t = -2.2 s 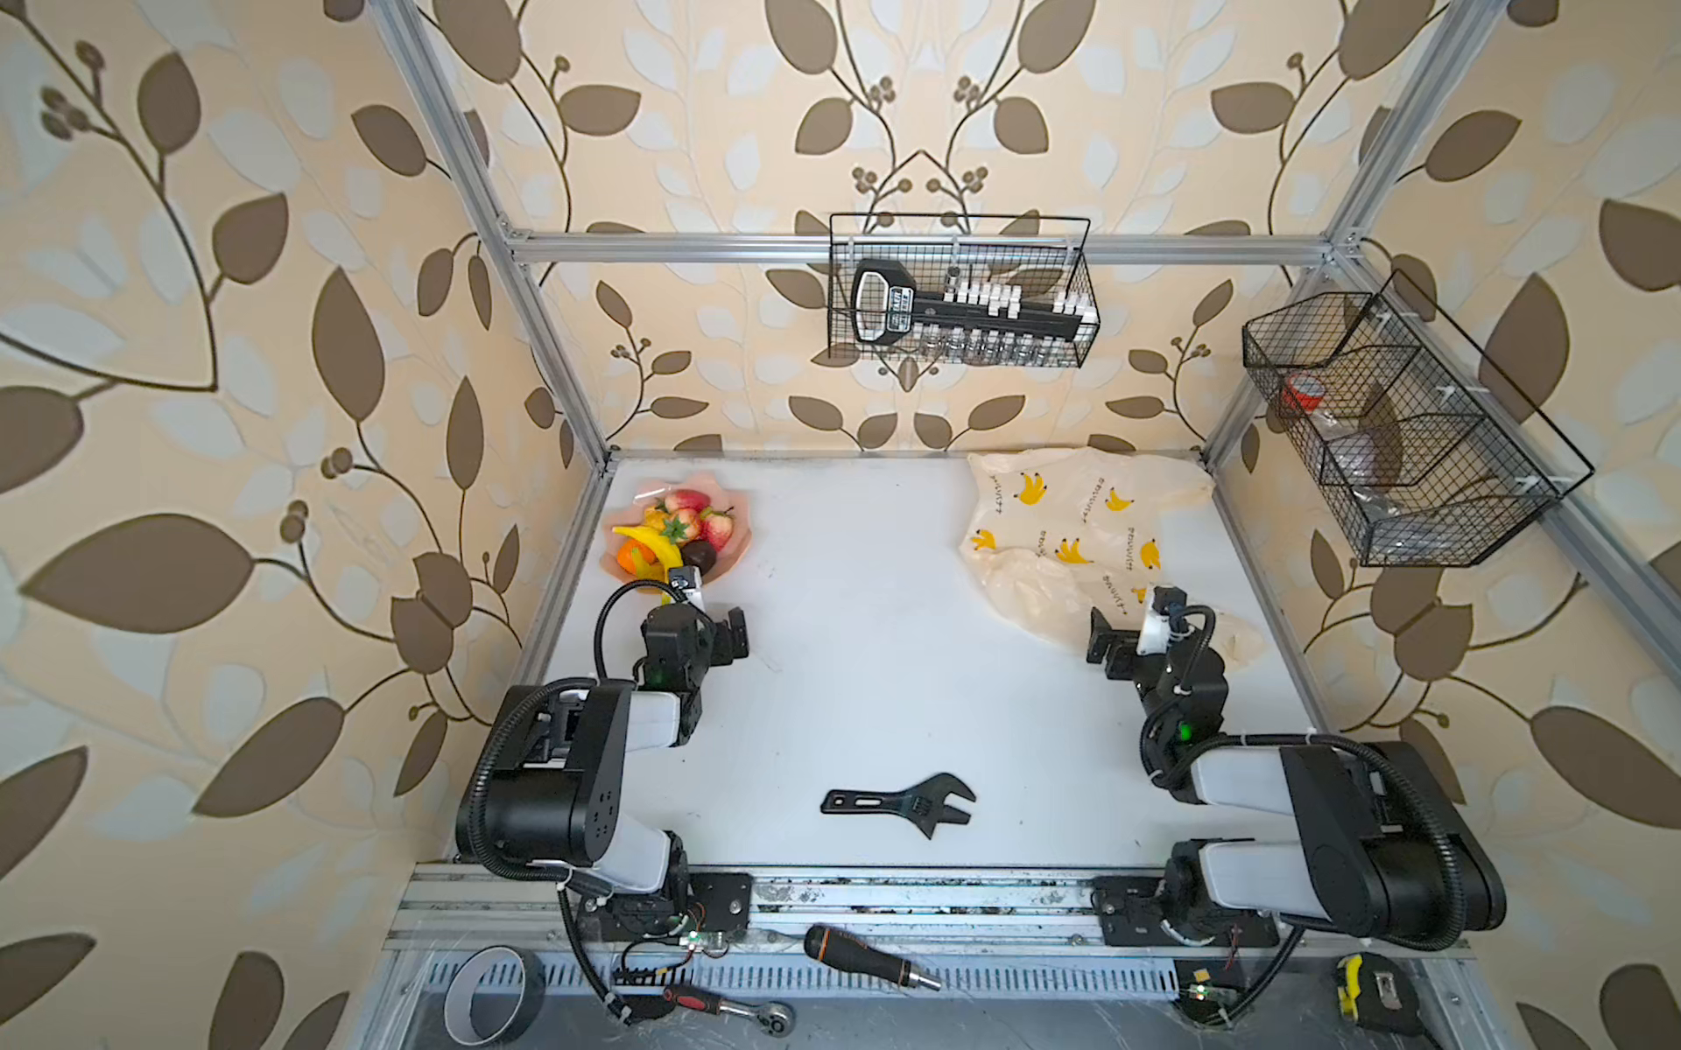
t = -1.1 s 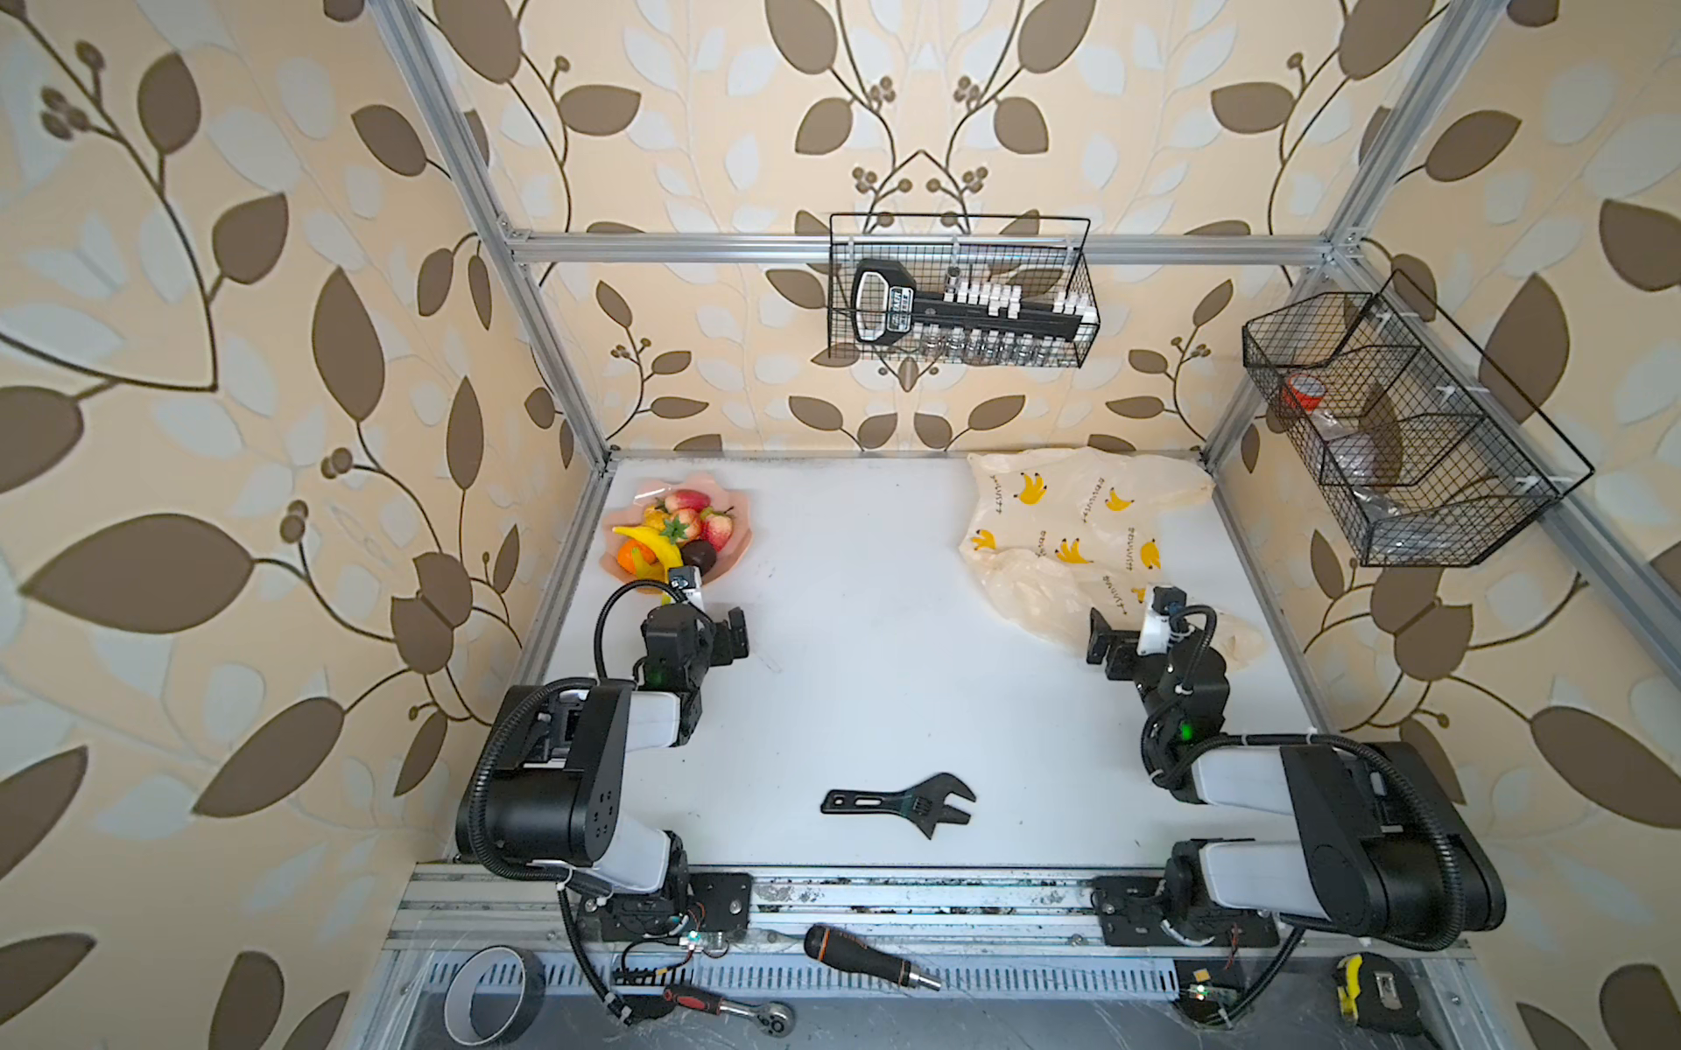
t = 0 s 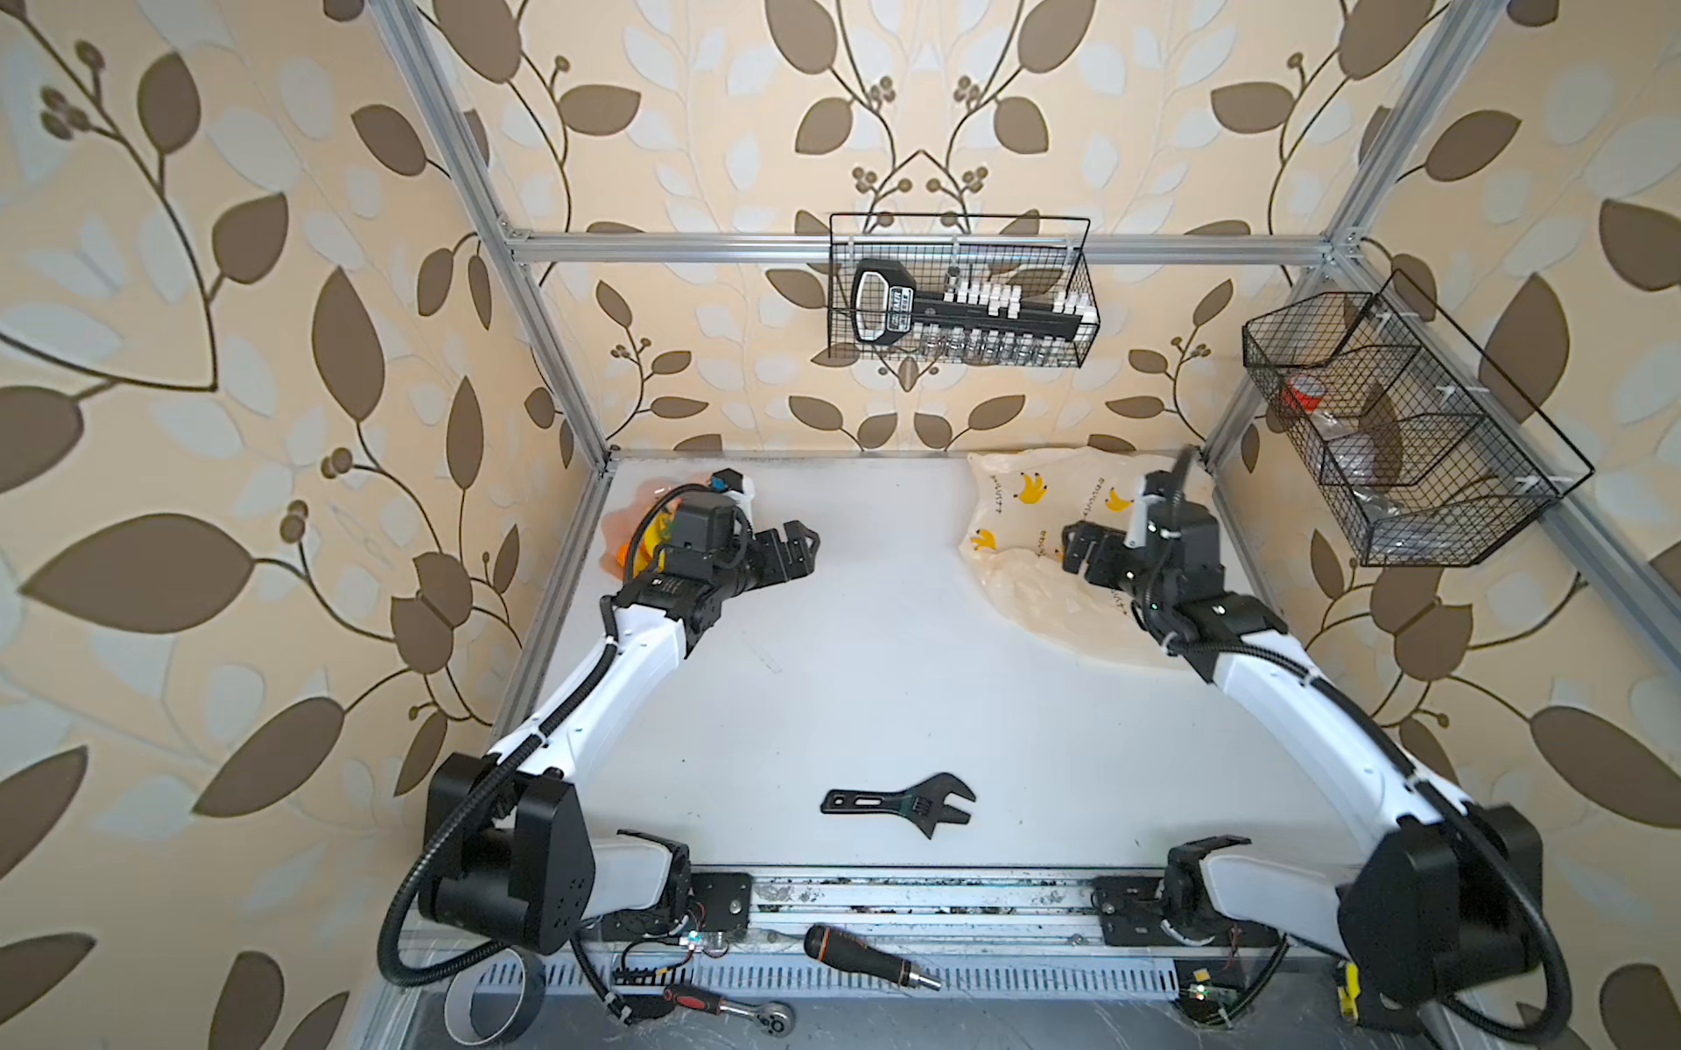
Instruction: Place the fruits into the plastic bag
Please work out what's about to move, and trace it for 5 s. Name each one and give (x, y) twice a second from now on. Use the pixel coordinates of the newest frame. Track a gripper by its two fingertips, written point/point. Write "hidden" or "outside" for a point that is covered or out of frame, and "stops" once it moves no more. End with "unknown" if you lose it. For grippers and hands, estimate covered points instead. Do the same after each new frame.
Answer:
cream plastic bag with banana print: (1090, 551) (1090, 551) (1087, 553) (1036, 562) (1001, 567) (1003, 571) (1003, 579) (992, 579) stops
robot's left gripper: (759, 555)/(816, 540) (808, 570)/(860, 556) (825, 577)/(873, 561) (824, 600)/(870, 574) (841, 588)/(880, 545) (880, 615)/(913, 573) (897, 569)/(917, 551) (902, 533)/(936, 501) (848, 509)/(887, 469) (875, 668)/(938, 650) (895, 683)/(947, 677)
robot's right gripper: (1065, 532)/(1129, 547) (974, 531)/(1033, 535) (1007, 563)/(1053, 565) (950, 568)/(951, 569) (989, 502)/(1022, 530) (1075, 613)/(1118, 628) (1003, 656)/(1024, 665) (919, 617)/(942, 640) (1025, 558)/(1076, 569) (1122, 644)/(1180, 660) (1083, 665)/(1126, 681)

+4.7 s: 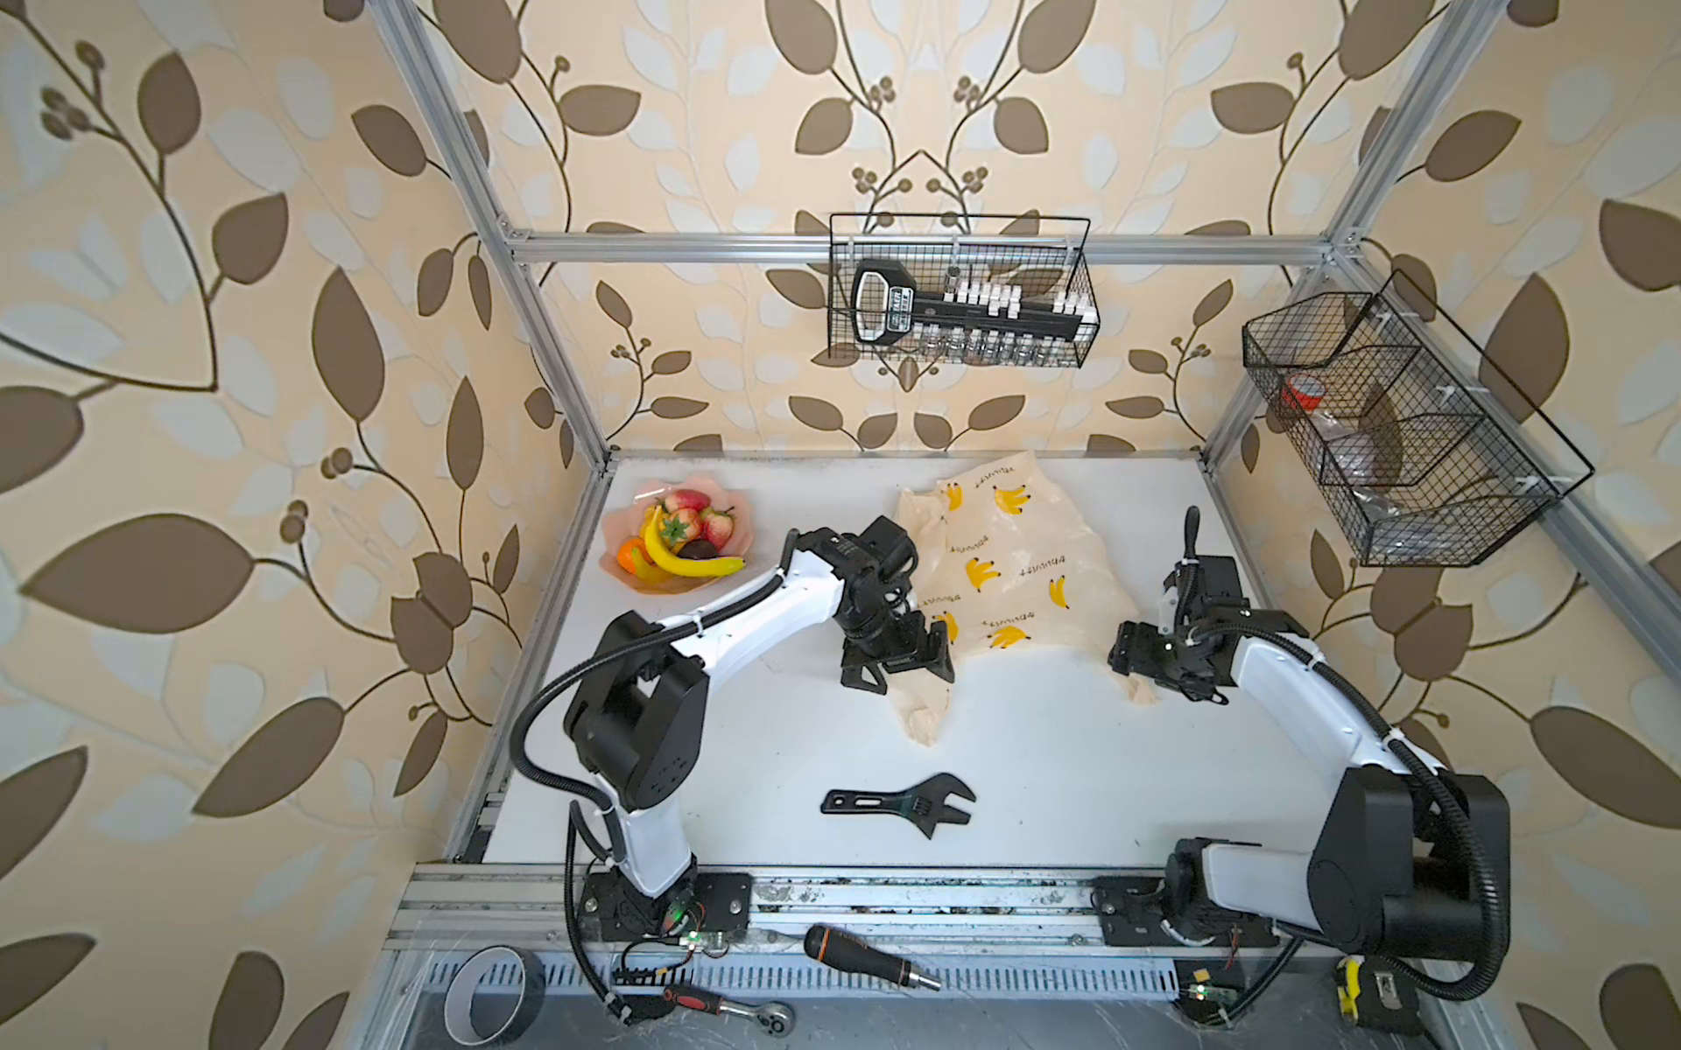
robot's left gripper: (887, 689)/(950, 677) (870, 651)/(914, 643) (844, 600)/(898, 583) (813, 560)/(863, 530) (801, 573)/(852, 541) (793, 578)/(841, 544) (788, 582)/(835, 547) (789, 580)/(836, 545) (791, 579)/(837, 545) (794, 590)/(839, 555) (812, 628)/(865, 605)
robot's right gripper: (1111, 659)/(1164, 676) (1046, 669)/(1086, 684) (1038, 627)/(1093, 624) (1000, 647)/(1041, 616) (1001, 637)/(1033, 604) (1000, 634)/(1028, 603) (1008, 634)/(1039, 599) (1014, 639)/(1045, 602) (1027, 619)/(1051, 589) (1038, 581)/(1039, 580) (1037, 536)/(1039, 535)

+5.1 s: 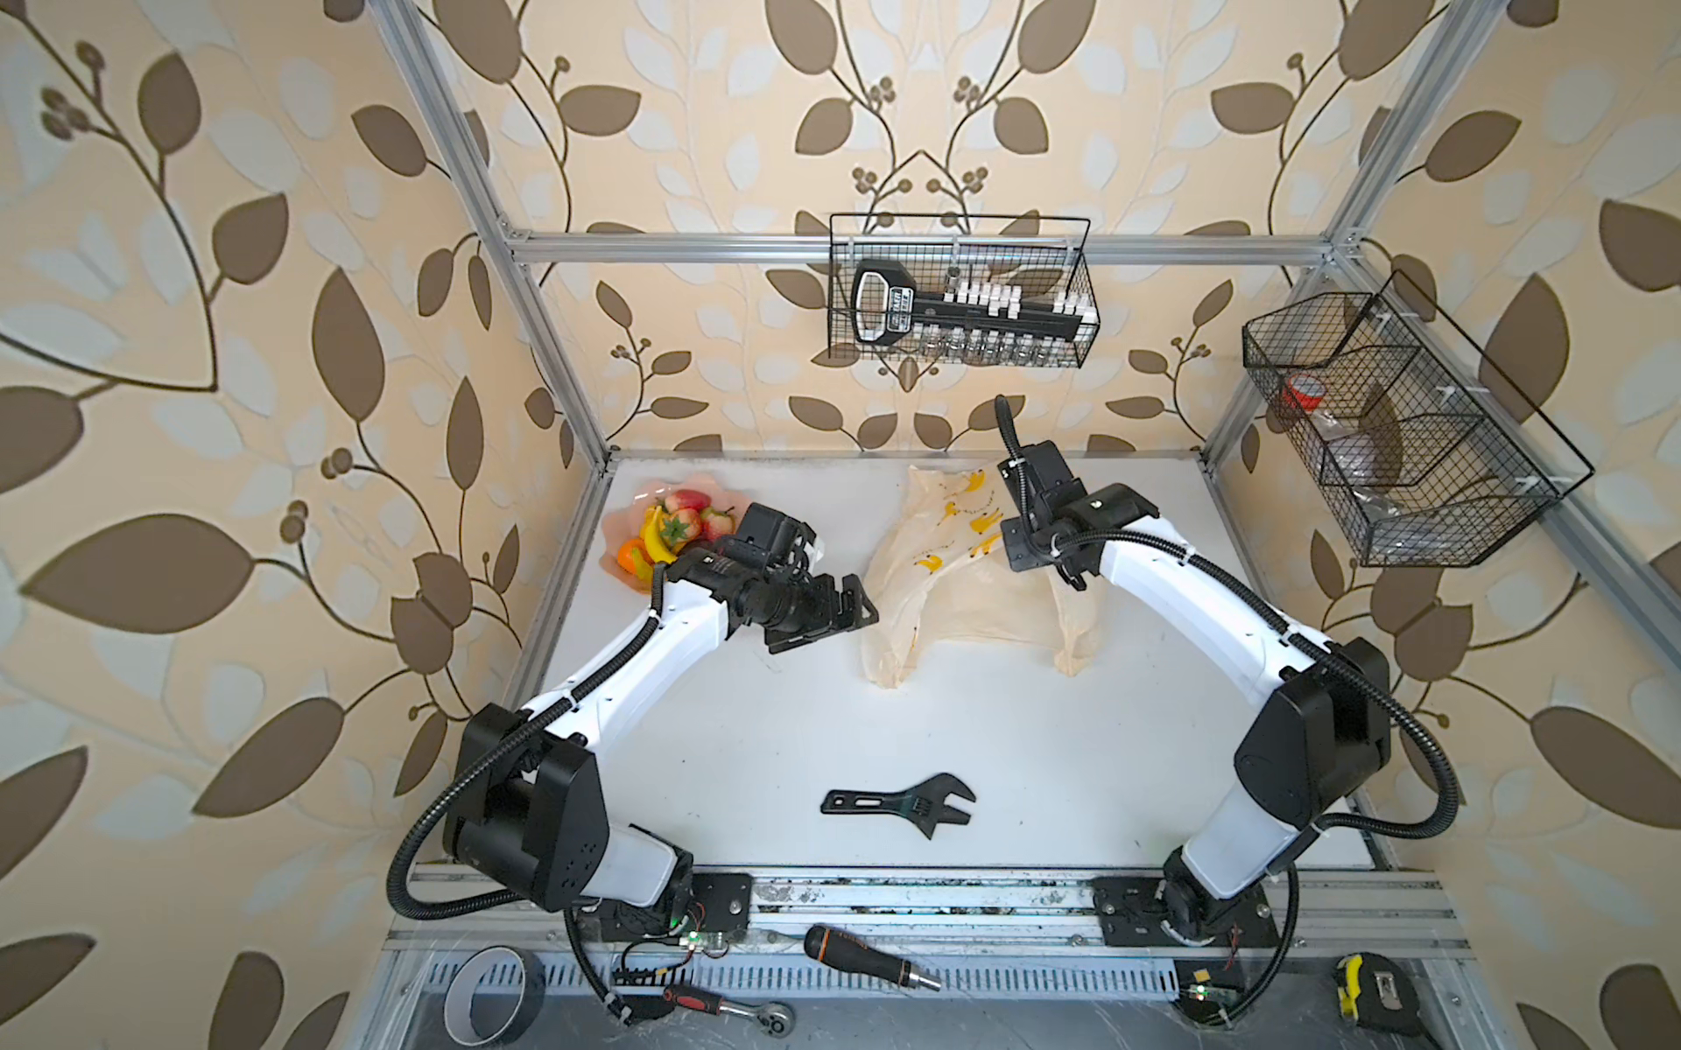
cream plastic bag with banana print: (980, 570) (982, 587) (984, 605) (988, 613) (1003, 616) (1009, 602) (1000, 608) stops
robot's left gripper: (817, 634)/(874, 616) (842, 625)/(902, 620) (850, 595)/(909, 589) (837, 640)/(900, 643) (883, 562)/(895, 565) (892, 543)/(928, 543) (773, 502)/(819, 472) (693, 533)/(743, 493) (676, 591)/(711, 554) stops
robot's right gripper: (1034, 540)/(1037, 539) (1034, 552)/(1036, 553) (1026, 571)/(1028, 571) (1019, 562)/(1020, 563) (1021, 580)/(1022, 581) (1012, 586)/(1013, 587) (1002, 566)/(1003, 567) stops

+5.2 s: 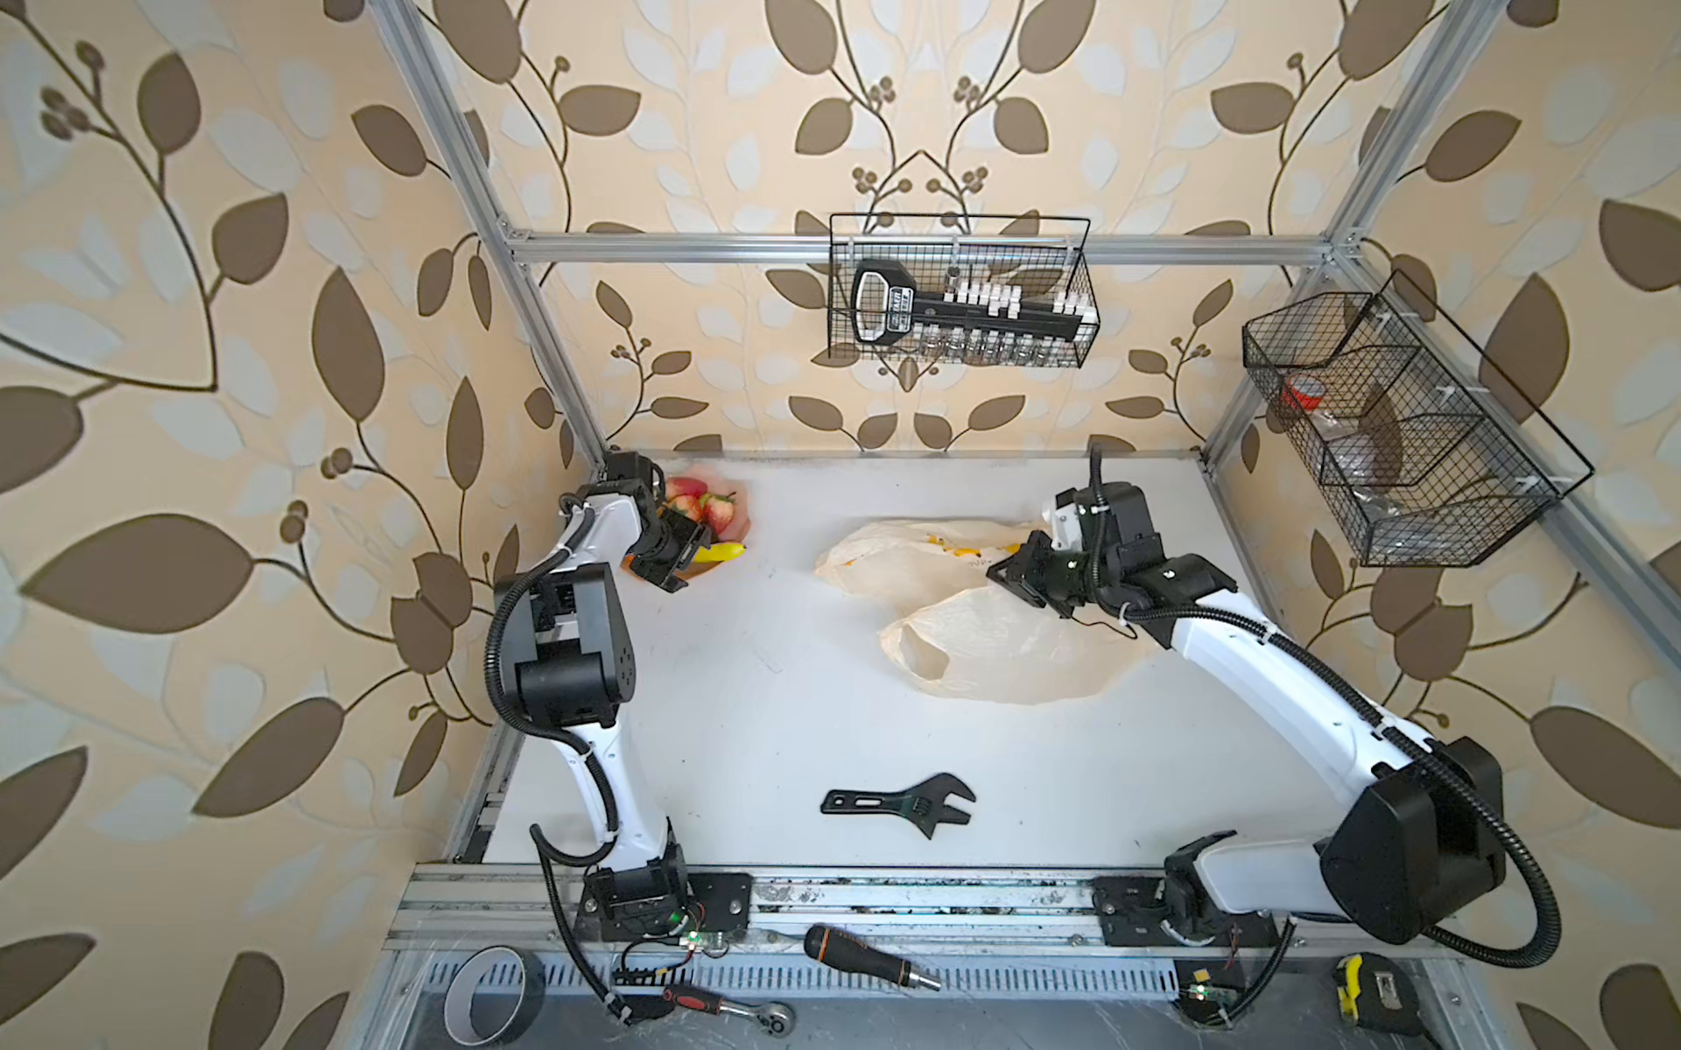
large yellow banana: (680, 546) (680, 543) (680, 543) (680, 543) (680, 541) (683, 533) (734, 509) (850, 595) (896, 677) (895, 703) (900, 707)
strawberry with green top: (686, 512) (686, 509) (686, 509) (686, 509) (702, 511) (729, 514) hidden hidden (730, 514) stops
robot's left gripper: (685, 581)/(705, 547) (686, 573)/(703, 535) (685, 568)/(701, 531) (689, 570)/(703, 535) (690, 563)/(698, 542) (686, 556)/(694, 539) (685, 531)/(696, 515) (834, 577)/(849, 571) (839, 614)/(869, 605) (832, 676)/(878, 657) (838, 708)/(887, 701)

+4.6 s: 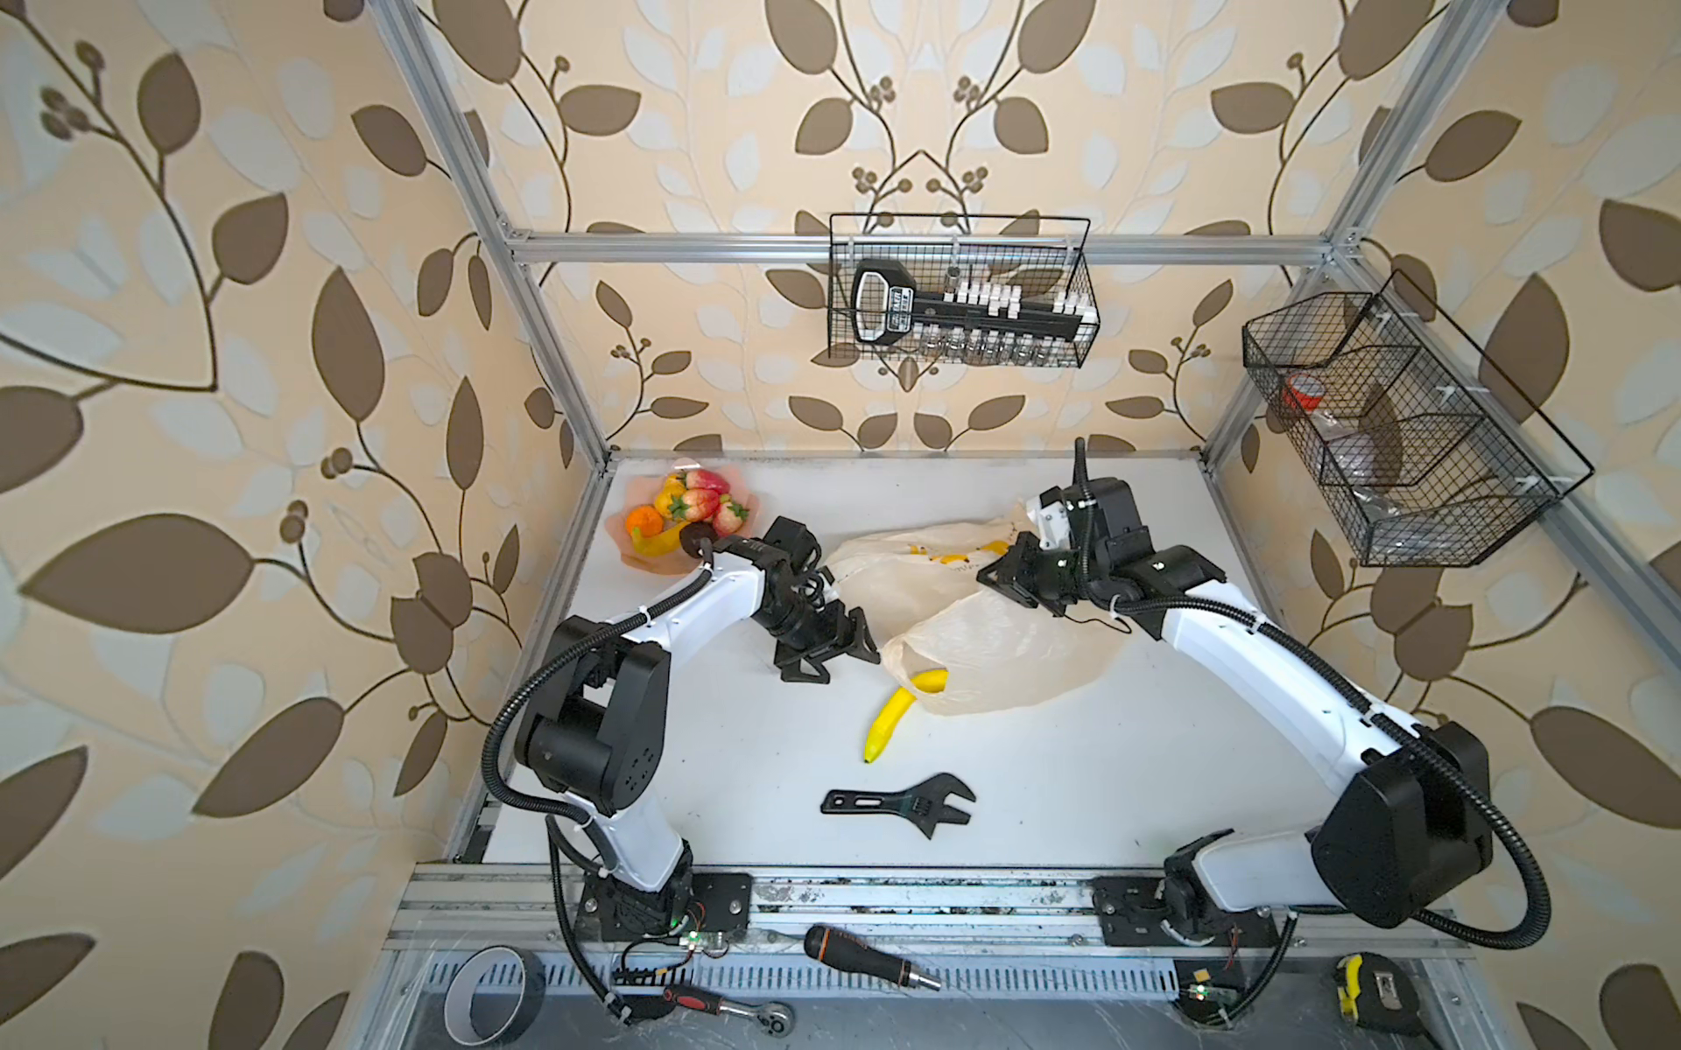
large yellow banana: (896, 709) (901, 707) (902, 705) (892, 695) (886, 663) (901, 614) (965, 622) (1030, 630) (1055, 630) hidden hidden
robot's left gripper: (831, 680)/(878, 661) (843, 710)/(893, 705) (860, 715)/(907, 720) (878, 717)/(891, 720) (863, 675)/(875, 673) (894, 639)/(906, 636) (944, 626)/(955, 622) (952, 641)/(969, 632) (903, 635)/(944, 608) (768, 552)/(817, 526) (674, 519)/(713, 484)
robot's right gripper: (979, 576)/(980, 577) (981, 580)/(982, 582) (982, 582)/(983, 583) (990, 587)/(991, 588) (1001, 592)/(1002, 594) (995, 590)/(996, 591) (952, 588)/(953, 589) (940, 586)/(941, 587) (966, 589)/(966, 590) (978, 599)/(979, 600) (979, 599)/(980, 600)

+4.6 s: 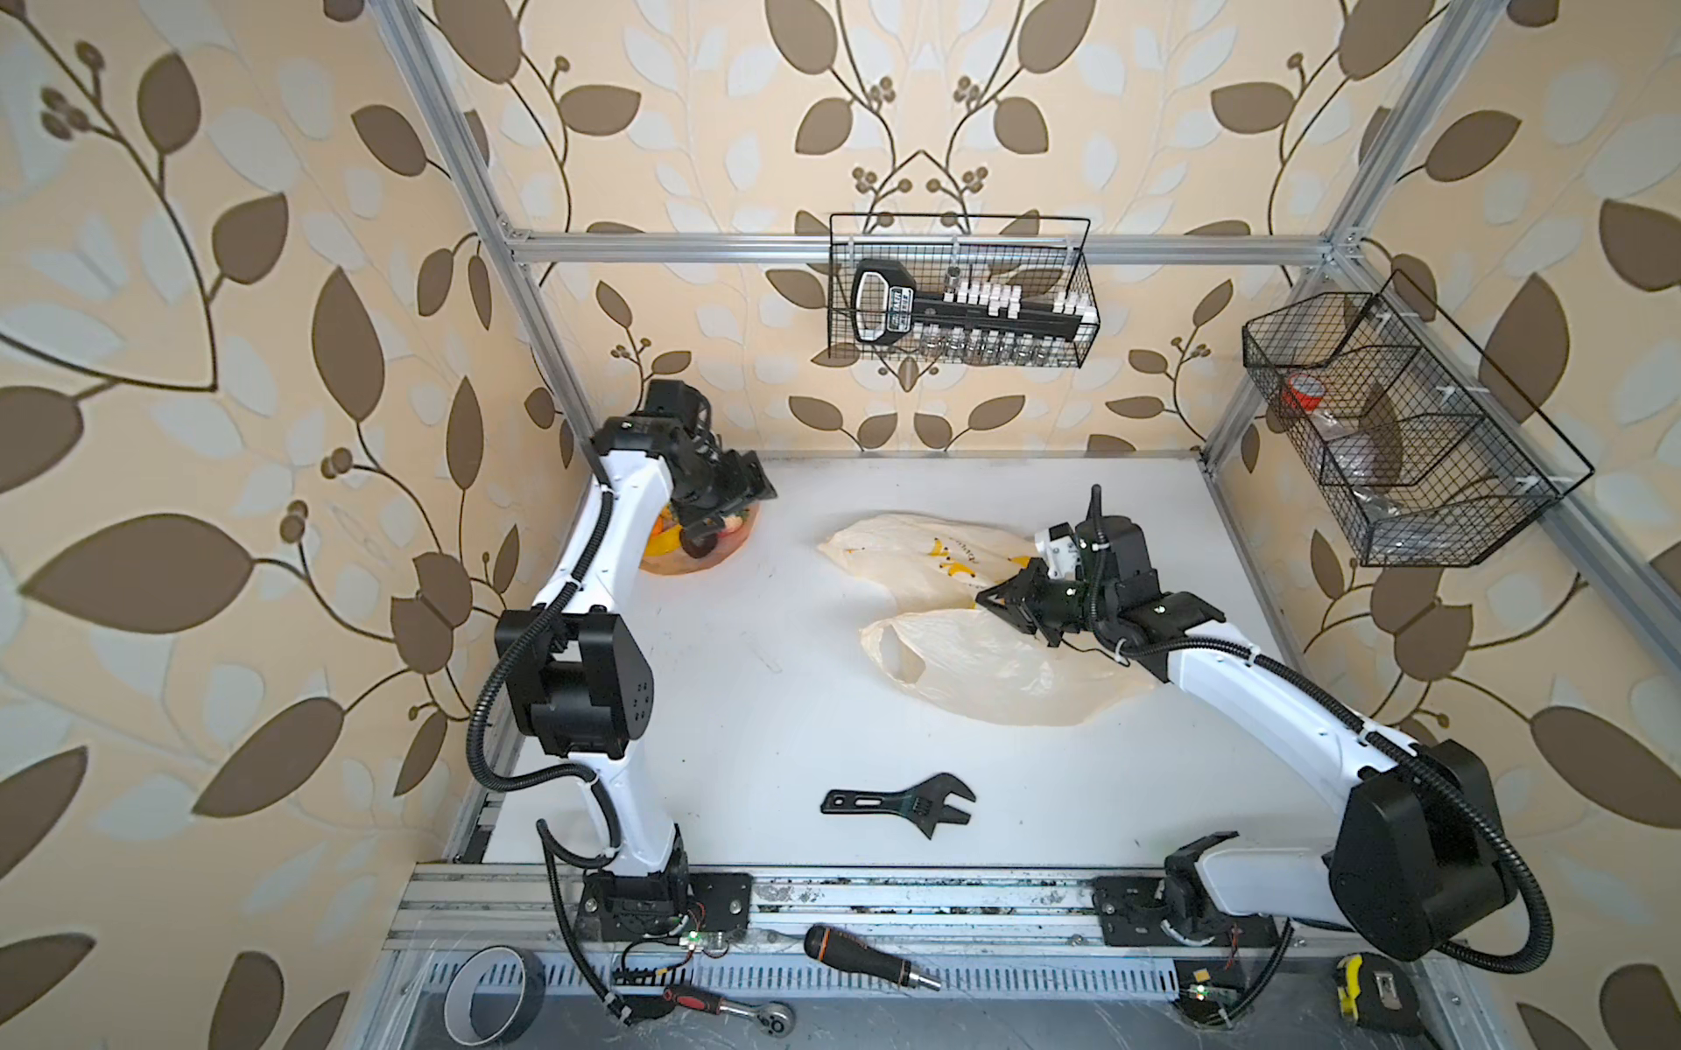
red-yellow mango: hidden hidden hidden (706, 490) (703, 499) (704, 498) (751, 527) (851, 591) hidden hidden hidden
robot's left gripper: (725, 524)/(773, 495) (676, 523)/(714, 487) (683, 519)/(716, 482) (685, 523)/(712, 490) (697, 532)/(715, 508) (689, 498)/(708, 473) (748, 544)/(769, 521) (849, 602)/(871, 581) (918, 627)/(939, 606) (972, 641)/(997, 618) (954, 653)/(996, 619)

